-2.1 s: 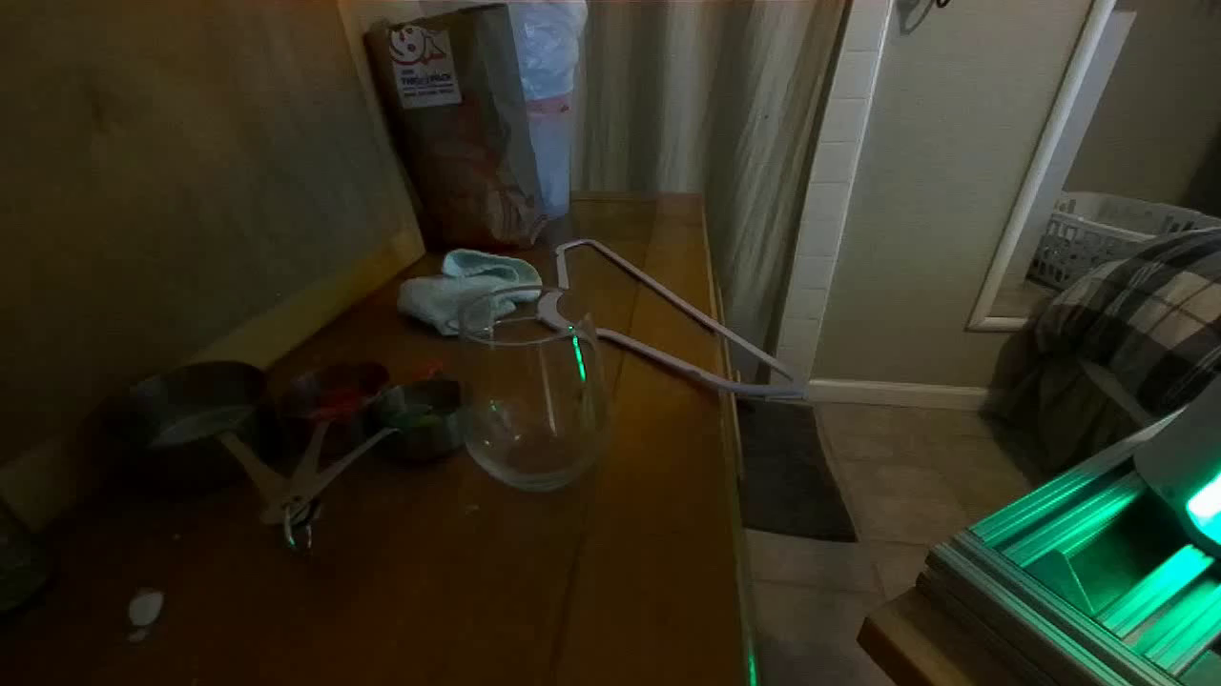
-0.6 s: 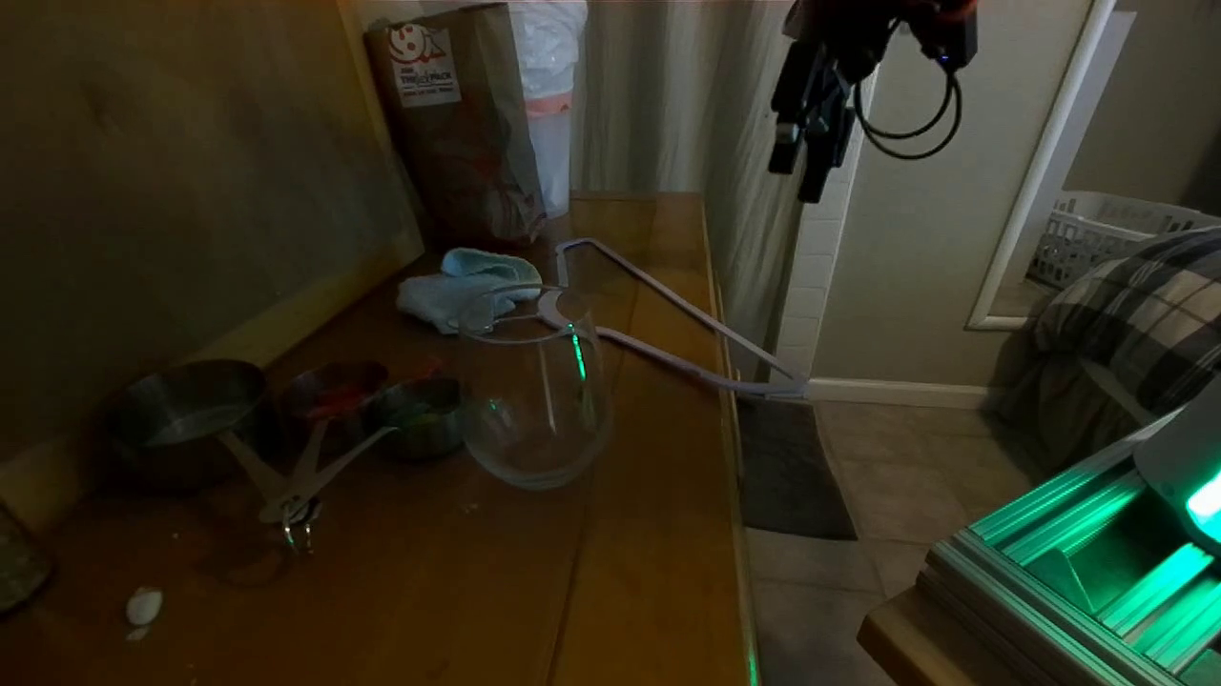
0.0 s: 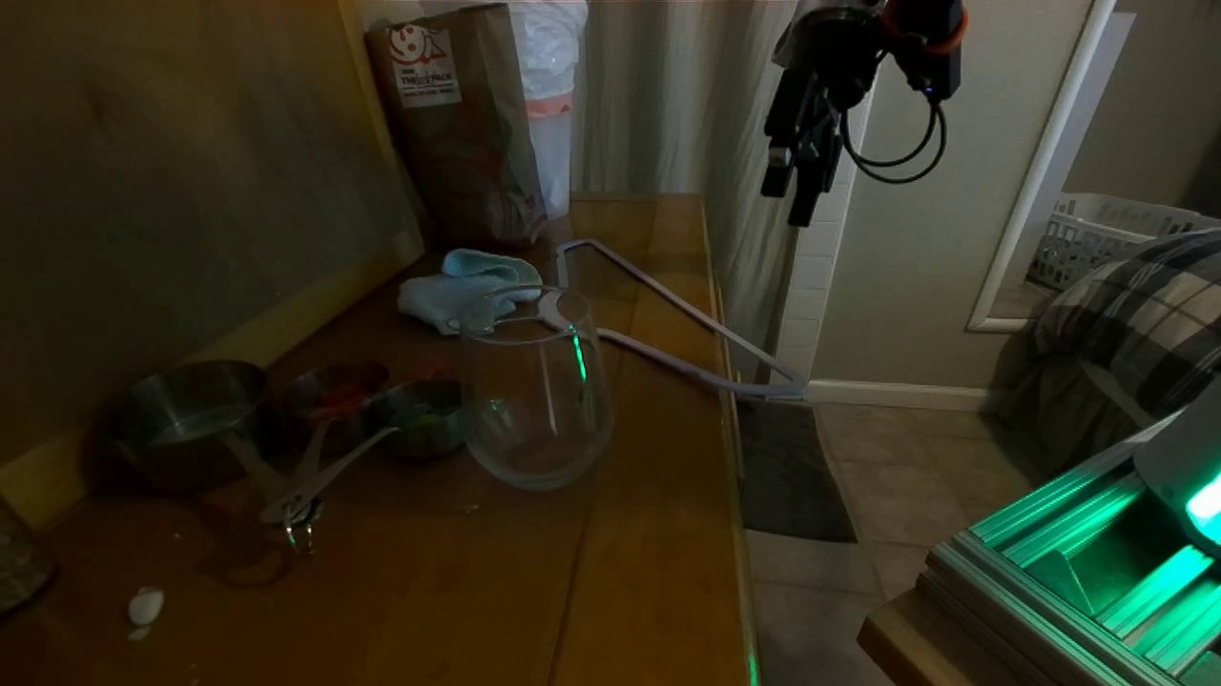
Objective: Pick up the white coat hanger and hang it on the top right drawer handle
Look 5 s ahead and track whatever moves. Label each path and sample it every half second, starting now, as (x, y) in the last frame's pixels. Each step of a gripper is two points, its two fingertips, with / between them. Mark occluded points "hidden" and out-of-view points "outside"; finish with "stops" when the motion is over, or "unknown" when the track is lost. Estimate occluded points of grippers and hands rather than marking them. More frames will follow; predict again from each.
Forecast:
gripper: (797, 223)/(772, 196) (760, 274)/(743, 232) (741, 323)/(732, 282) (736, 357)/(731, 318) (721, 363)/(717, 332) (724, 360)/(720, 340) (724, 360)/(721, 334) (733, 349)/(728, 299) (733, 343)/(728, 312) (732, 326)/(732, 321) (749, 335)/(745, 298)

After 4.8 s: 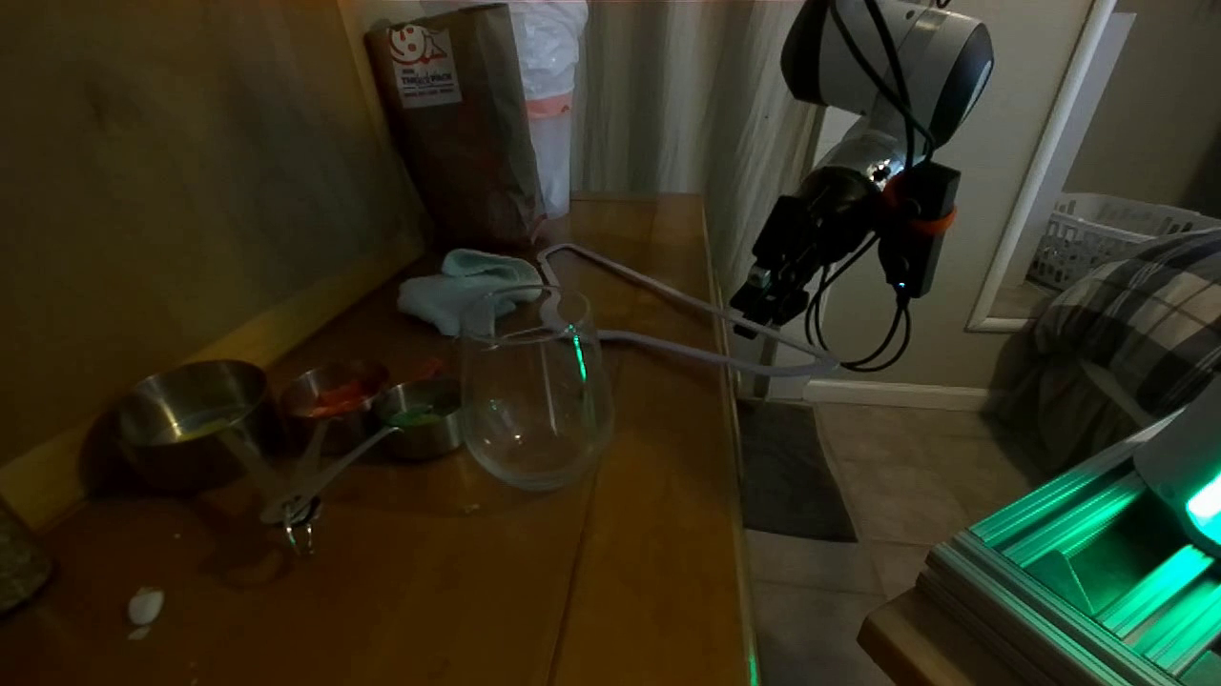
white coat hanger: (654, 320) (654, 324) (653, 326) (652, 326) (649, 321) (646, 316) (644, 311) (661, 301) (715, 285) (732, 277) (810, 252)
gripper: (743, 332)/(740, 309) (755, 334)/(751, 303) (754, 324)/(753, 316) (761, 342)/(756, 297) (766, 356)/(759, 292) (755, 355)/(751, 330) (748, 341)/(748, 337) (775, 319)/(776, 315) (843, 296)/(844, 291) (841, 292)/(842, 287) (912, 254)/(914, 249)

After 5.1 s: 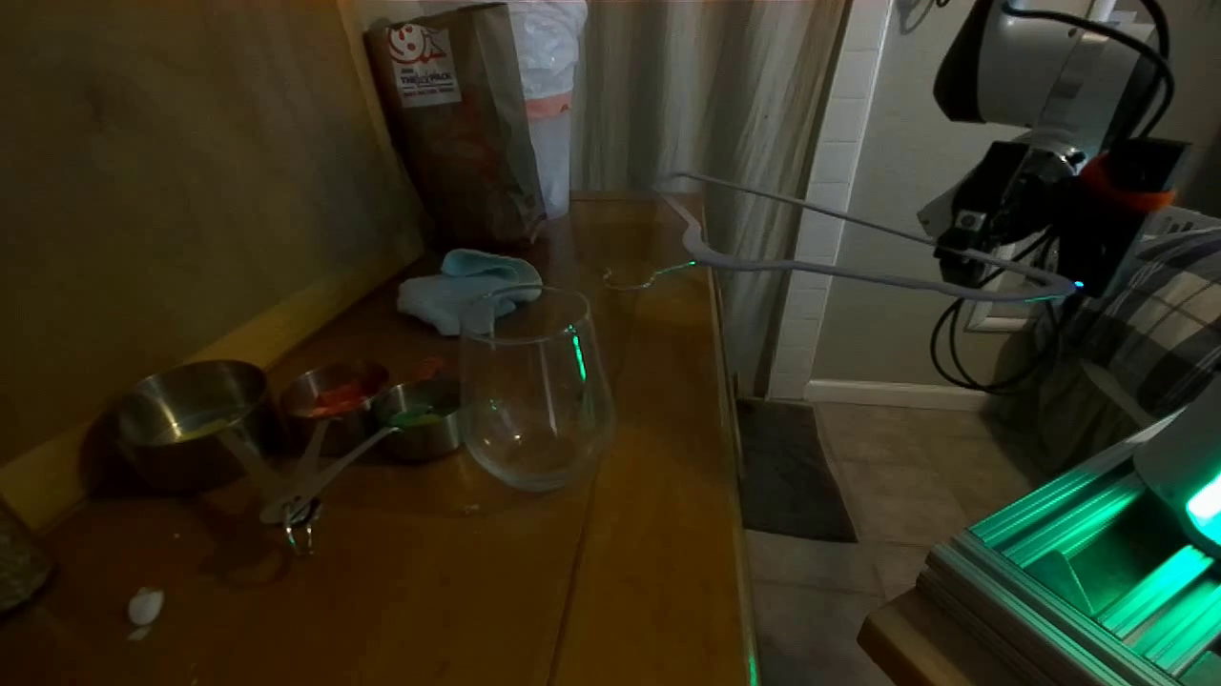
white coat hanger: (836, 244) (943, 261) (990, 268) (1000, 270) (992, 285) (963, 311) (941, 330) (921, 340) (902, 347) (894, 353) (890, 359)
gripper: (951, 254)/(953, 248) (1084, 274)/(1086, 269) (1124, 279)/(1127, 273) (1125, 280)/(1127, 274) (1107, 294)/(1108, 289) (1057, 320)/(1058, 315) (1026, 333)/(1026, 329) (995, 348)/(995, 344) (973, 358)/(973, 354) (969, 368)/(969, 365) (963, 379)/(963, 376)

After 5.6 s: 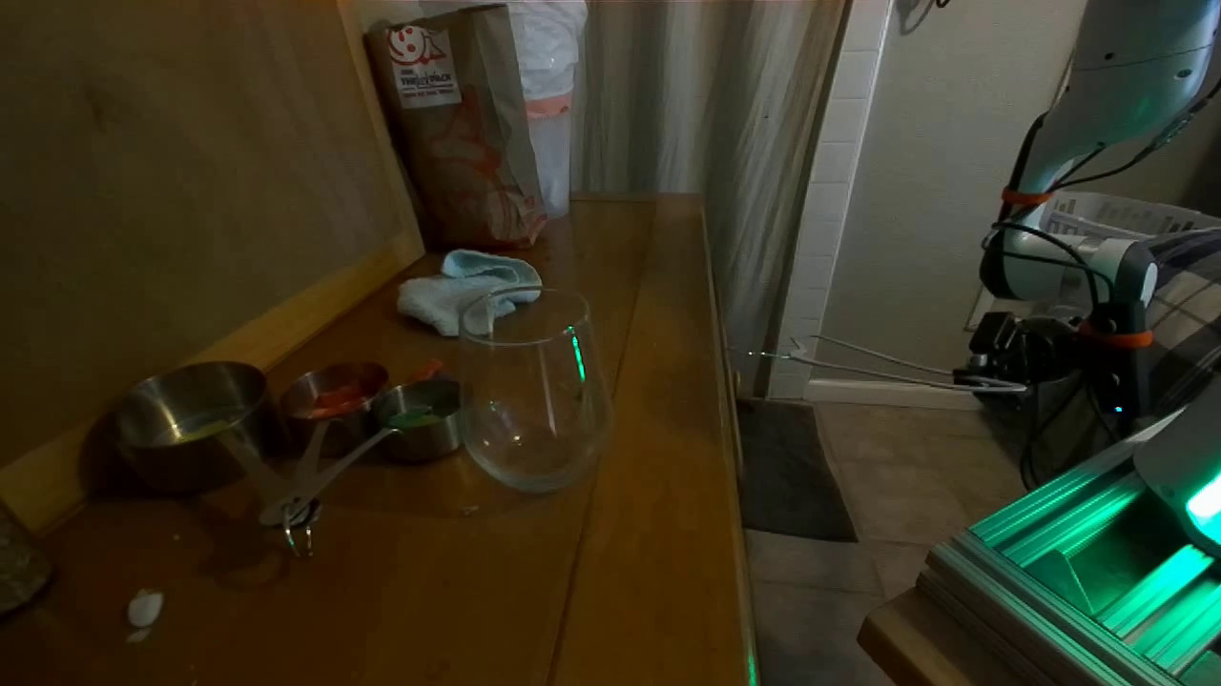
white coat hanger: (885, 366) (858, 381) (853, 381) (858, 378) (853, 366) (848, 353) (841, 340) (831, 329) (820, 318) (807, 308) (795, 298)
gripper: (963, 380)/(963, 377) (932, 368)/(931, 364) (928, 369)/(928, 365) (937, 366)/(936, 362) (946, 340)/(944, 336) (927, 317)/(925, 313) (896, 304)/(894, 301) (883, 298)/(880, 295) (875, 271)/(872, 268) (853, 243)/(850, 240) (832, 246)/(829, 243)

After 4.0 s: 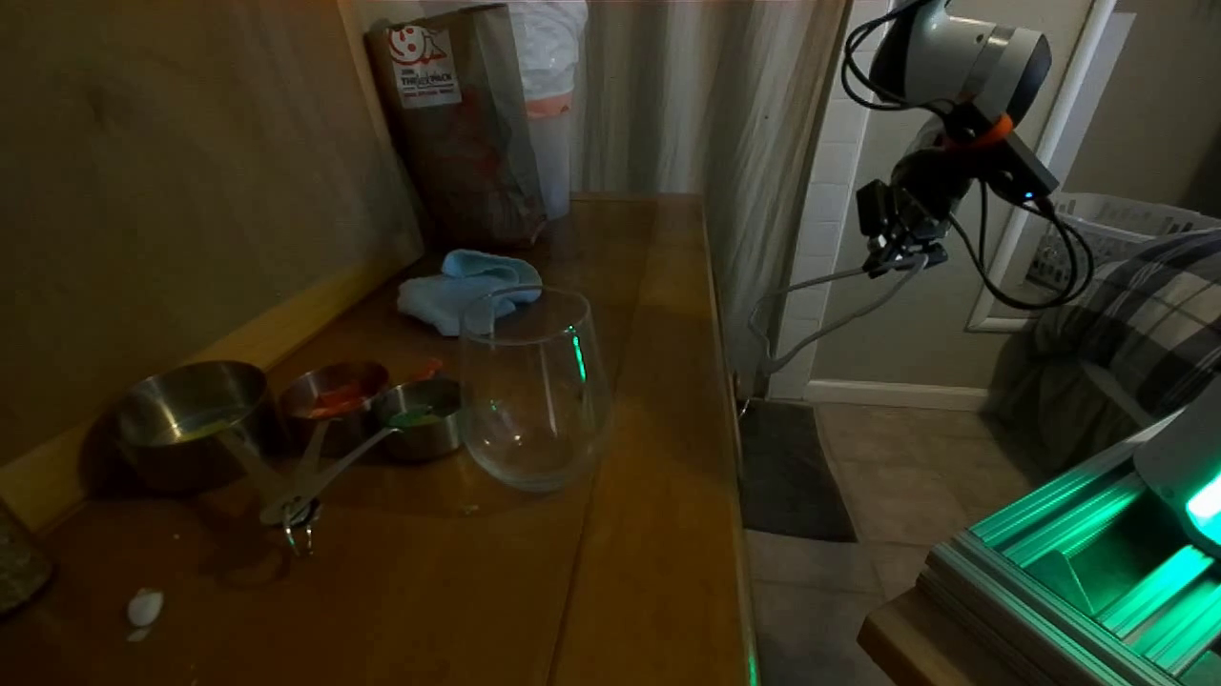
white coat hanger: (820, 318) (807, 308) (795, 298) (788, 288) (787, 283) (784, 278) (772, 272) (759, 268) (757, 266) (766, 266) (769, 269)
gripper: (875, 271)/(872, 268) (853, 243)/(850, 240) (832, 246)/(829, 243) (827, 234)/(824, 231) (827, 226)/(823, 224) (825, 220)/(822, 217) (803, 213)/(800, 210) (774, 214)/(772, 211) (775, 210)/(773, 207) (793, 211)/(791, 209) (803, 219)/(791, 204)

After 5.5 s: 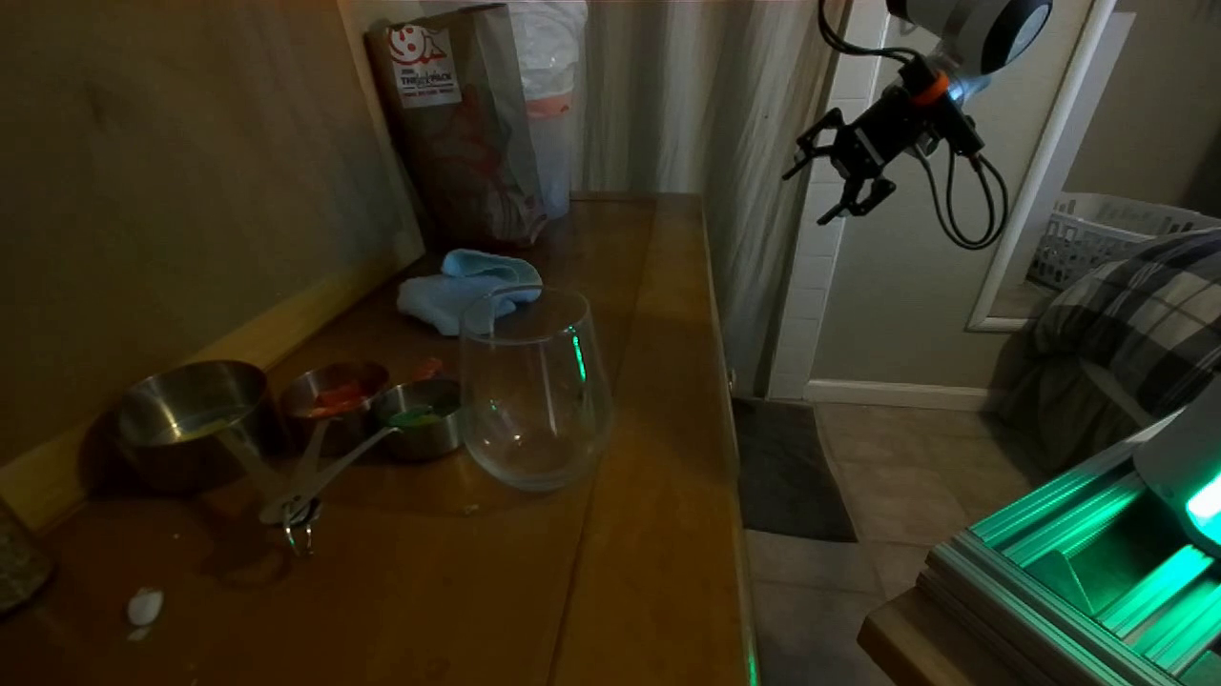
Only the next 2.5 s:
gripper: (819, 221)/(787, 181) (825, 224)/(788, 178) (839, 248)/(801, 205) (850, 270)/(820, 235) (871, 271)/(859, 246) (882, 247)/(880, 232)

